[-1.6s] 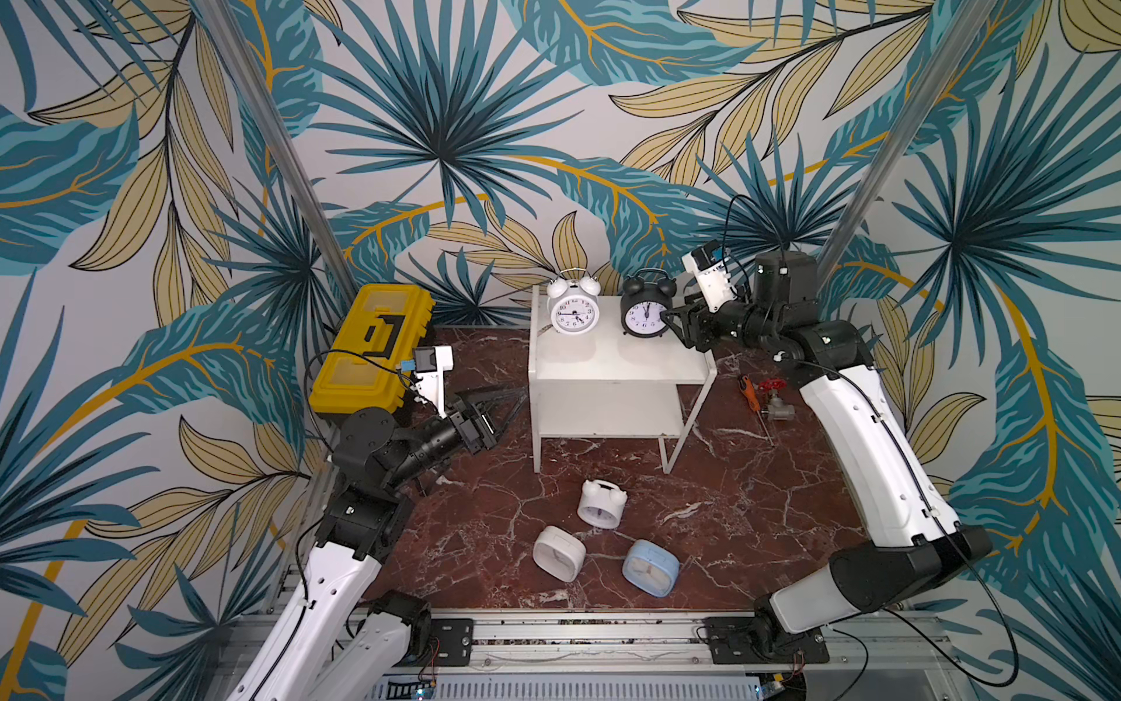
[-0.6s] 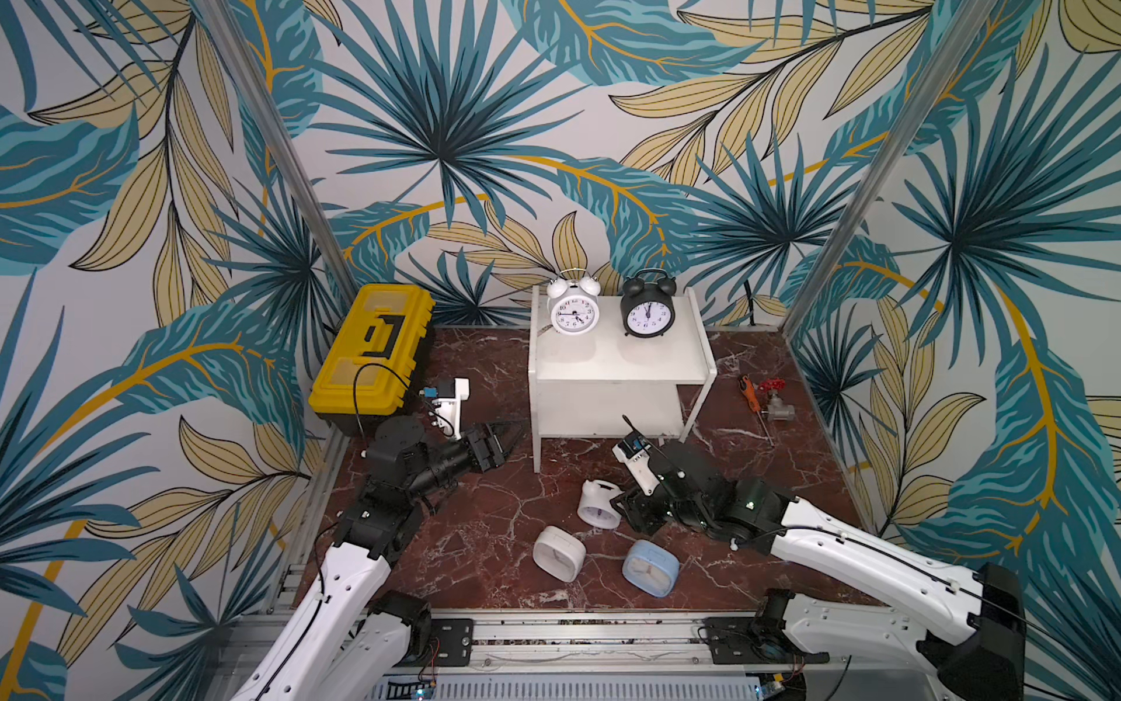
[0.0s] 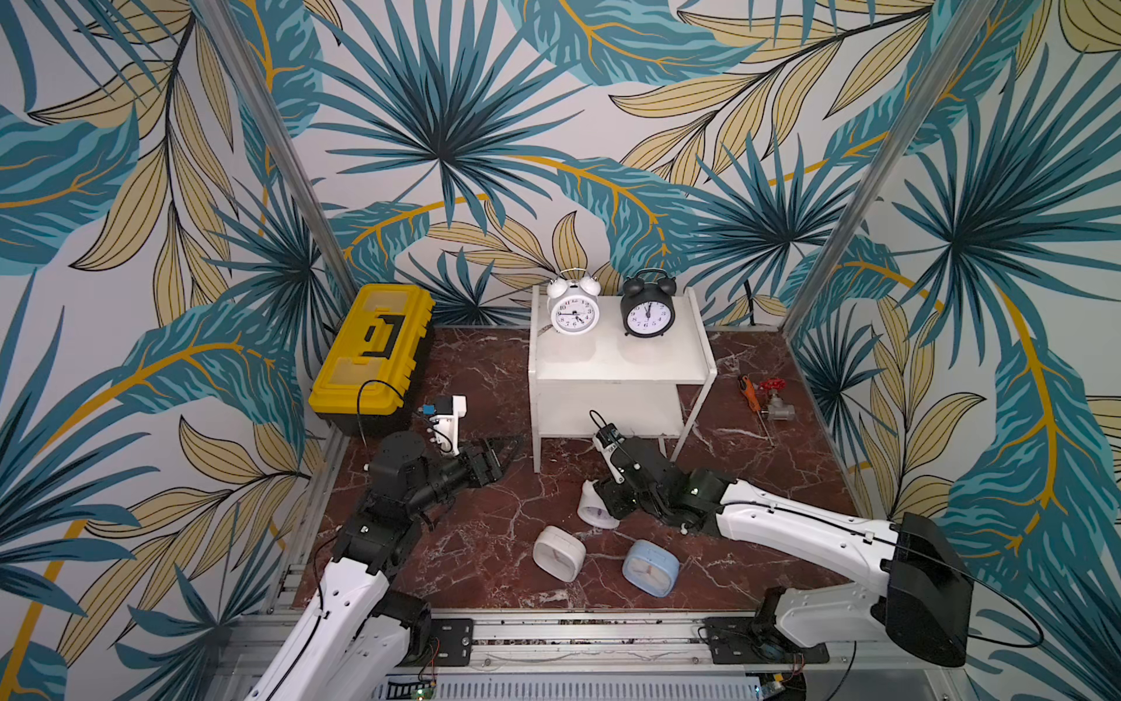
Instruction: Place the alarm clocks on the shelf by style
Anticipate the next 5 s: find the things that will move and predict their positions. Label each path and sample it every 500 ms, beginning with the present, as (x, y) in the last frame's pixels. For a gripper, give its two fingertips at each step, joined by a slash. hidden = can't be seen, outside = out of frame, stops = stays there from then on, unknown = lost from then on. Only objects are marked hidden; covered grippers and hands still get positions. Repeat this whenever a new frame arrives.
white twin-bell alarm clock: (601, 505) (599, 504) (596, 499) (589, 479) (591, 459) (587, 449) (584, 431) (568, 395) (565, 399) (564, 408) (562, 418)
left gripper: (527, 440)/(520, 433) (527, 441)/(520, 434) (529, 440)/(522, 434) (543, 436)/(535, 428) (572, 444)/(561, 422) (576, 444)/(568, 422) (570, 434)/(560, 423) (555, 405)/(546, 399) (555, 410)/(545, 404) (556, 420)/(545, 412) (557, 430)/(545, 421)
right gripper: (594, 489)/(609, 482) (598, 488)/(609, 481) (600, 483)/(608, 476) (602, 458)/(611, 451) (614, 431)/(621, 425) (611, 417)/(618, 411) (607, 406)/(614, 399) (583, 393)/(593, 387) (578, 396)/(590, 389) (576, 403)/(589, 393) (575, 409)/(589, 397)

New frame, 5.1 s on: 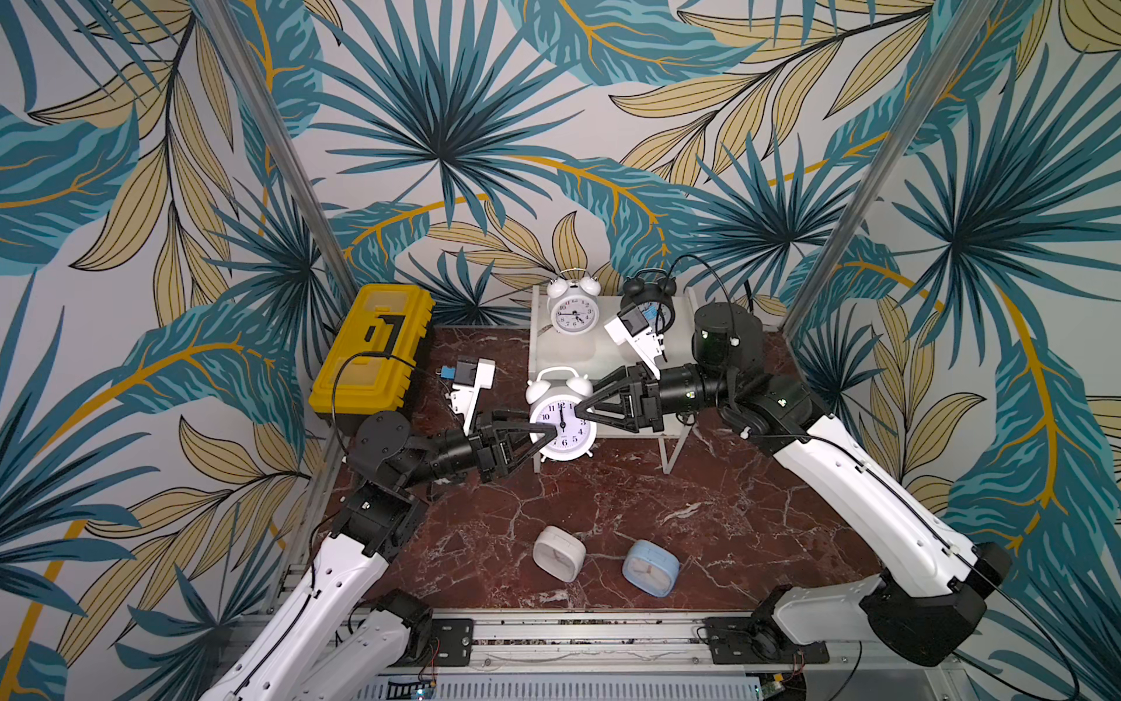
white twin-bell alarm clock: (562, 419) (563, 420) (564, 420) (569, 406) (572, 366) (569, 336) stops
left gripper: (557, 431)/(545, 422) (557, 431)/(545, 421) (557, 431)/(546, 420) (550, 421)/(538, 405) (522, 405)/(501, 393) (499, 398)/(467, 396) (503, 397)/(472, 397) (506, 396)/(473, 396) (506, 399)/(472, 398) (504, 408)/(476, 408) (506, 434)/(489, 429)
right gripper: (575, 410)/(589, 398) (579, 415)/(591, 401) (583, 421)/(594, 403) (589, 413)/(602, 392) (587, 379)/(603, 359) (579, 352)/(597, 334) (579, 352)/(597, 333) (585, 355)/(602, 334) (592, 359)/(609, 339) (592, 436)/(611, 417) (573, 543)/(593, 526)

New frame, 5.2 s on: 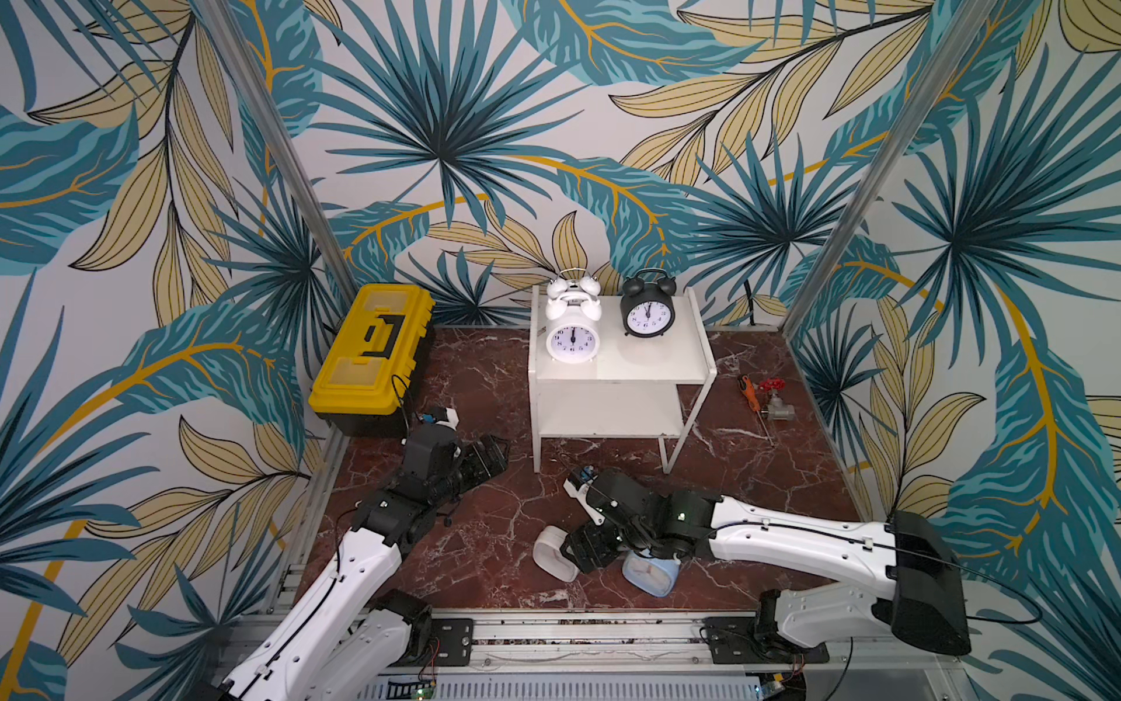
white square alarm clock: (559, 554) (559, 554) (563, 551) (568, 512) (573, 492) (573, 483) (568, 472) (559, 464) (551, 459) (552, 466) (565, 473)
left gripper: (508, 445)/(492, 438) (507, 458)/(492, 451) (503, 461)/(489, 455) (538, 462)/(518, 453) (563, 474)/(542, 460) (569, 474)/(552, 462) (560, 461)/(547, 457) (548, 454)/(538, 453) (538, 451)/(528, 451) (554, 463)/(540, 460) (570, 486)/(551, 474)
right gripper: (560, 550)/(580, 533) (553, 547)/(571, 531) (559, 544)/(572, 531) (573, 510)/(588, 499) (583, 487)/(600, 476) (586, 476)/(603, 464) (582, 484)/(601, 467) (567, 476)/(590, 468) (557, 467)/(580, 463) (559, 471)/(581, 461) (573, 476)/(591, 461)

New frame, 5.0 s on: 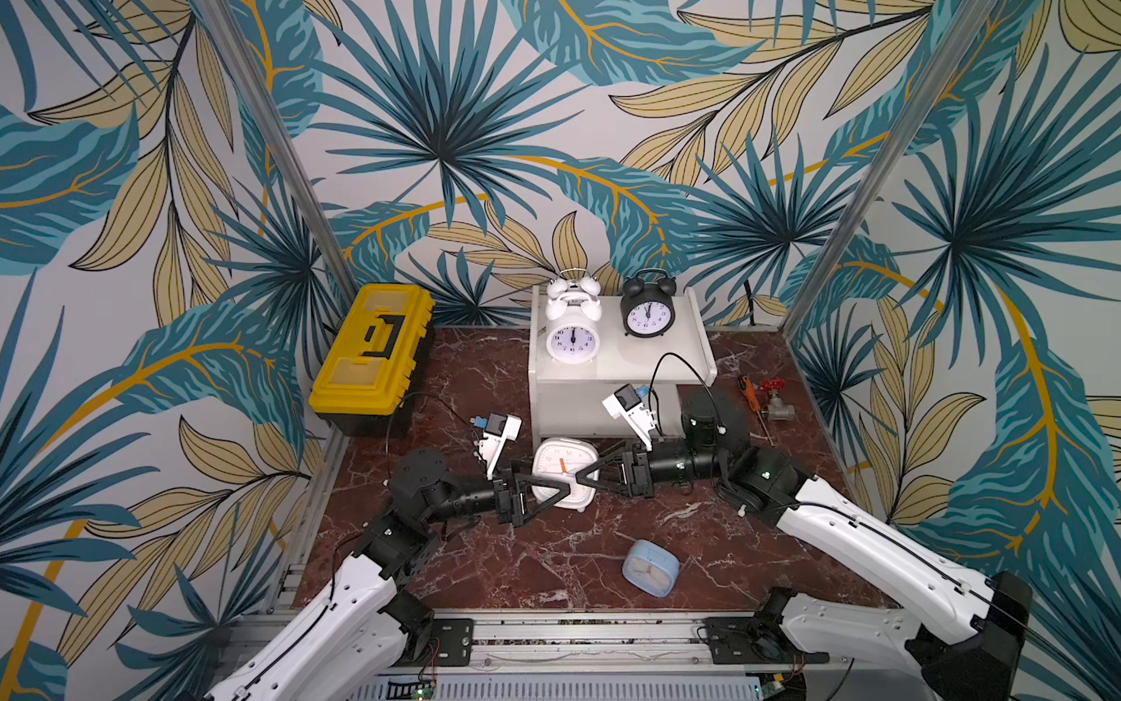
white square alarm clock: (566, 473) (569, 482) (569, 473) (569, 472) (569, 474) (567, 476) (567, 475) (575, 471) (581, 430) (575, 407) (564, 405)
left gripper: (571, 487)/(552, 475) (566, 480)/(552, 468) (561, 468)/(549, 460) (562, 467)/(548, 460) (562, 469)/(548, 461) (560, 471)/(548, 462) (560, 471)/(547, 461) (551, 459)/(534, 450) (508, 456)/(493, 447) (496, 456)/(482, 454) (497, 457)/(483, 456)
right gripper: (575, 477)/(592, 461) (580, 484)/(597, 466) (589, 481)/(604, 468) (584, 476)/(602, 466) (580, 476)/(601, 466) (582, 481)/(601, 469) (584, 486)/(601, 471) (589, 483)/(606, 469) (587, 447)/(606, 436) (578, 424)/(597, 419) (567, 421)/(587, 415)

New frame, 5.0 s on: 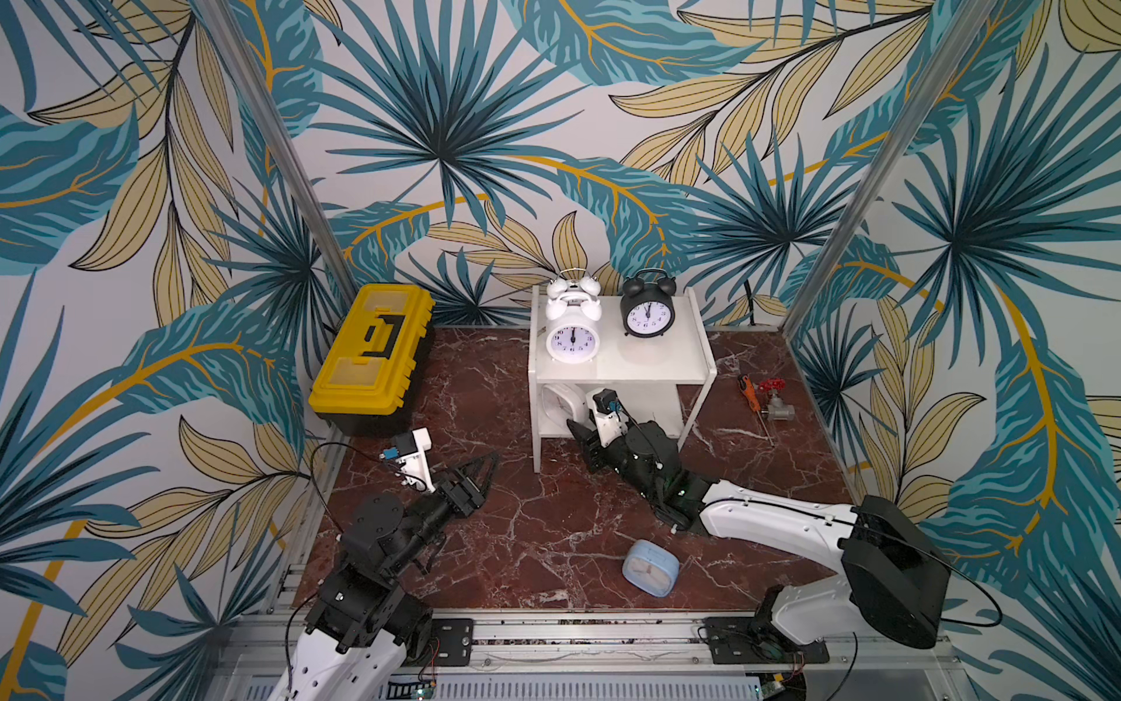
blue square alarm clock: (650, 568) (650, 568) (650, 568) (650, 568) (650, 568) (650, 568) (650, 568) (650, 568) (650, 569) (650, 568) (632, 545)
left gripper: (497, 457)/(483, 456) (497, 456)/(483, 456) (497, 456)/(483, 456) (497, 456)/(483, 456) (497, 456)/(483, 456) (499, 456)/(485, 456) (508, 459)/(494, 456) (527, 468)/(514, 460) (534, 470)/(521, 462) stops
right gripper: (567, 421)/(587, 415) (566, 418)/(586, 414) (565, 417)/(585, 414) (568, 416)/(589, 413) (582, 414)/(601, 412) (585, 415)/(604, 413) (593, 465)/(614, 457) (627, 541)/(647, 528) (637, 563)/(655, 547) (640, 562)/(655, 547) (627, 540)/(641, 528)

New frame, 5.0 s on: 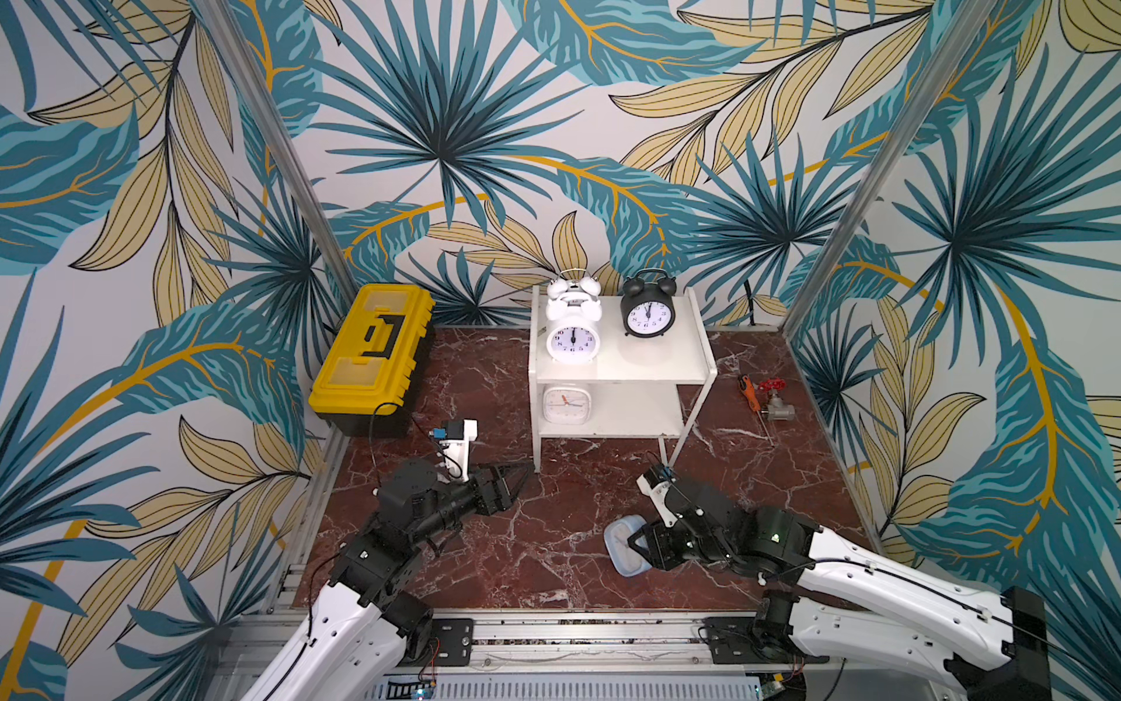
blue square alarm clock: (632, 545) (599, 491) (576, 489) (573, 484) (570, 472) (567, 461) (566, 459) (580, 461) (576, 472) (575, 467) (571, 461)
left gripper: (536, 464)/(524, 459) (557, 468)/(541, 459) (564, 473)/(548, 463) (561, 467)/(548, 462) (555, 457)/(543, 454) (550, 447)/(540, 447) (546, 445)/(536, 445) (560, 464)/(546, 457) (564, 475)/(550, 465) (561, 467)/(547, 461) (557, 461)/(545, 456)
right gripper: (627, 540)/(641, 528) (608, 485)/(624, 475) (592, 482)/(608, 470) (588, 479)/(604, 469) (581, 476)/(600, 467) (575, 468)/(595, 464) (573, 461)/(594, 459) (587, 459)/(606, 452) (584, 469)/(603, 457) (590, 464)/(608, 453) (590, 461)/(606, 454)

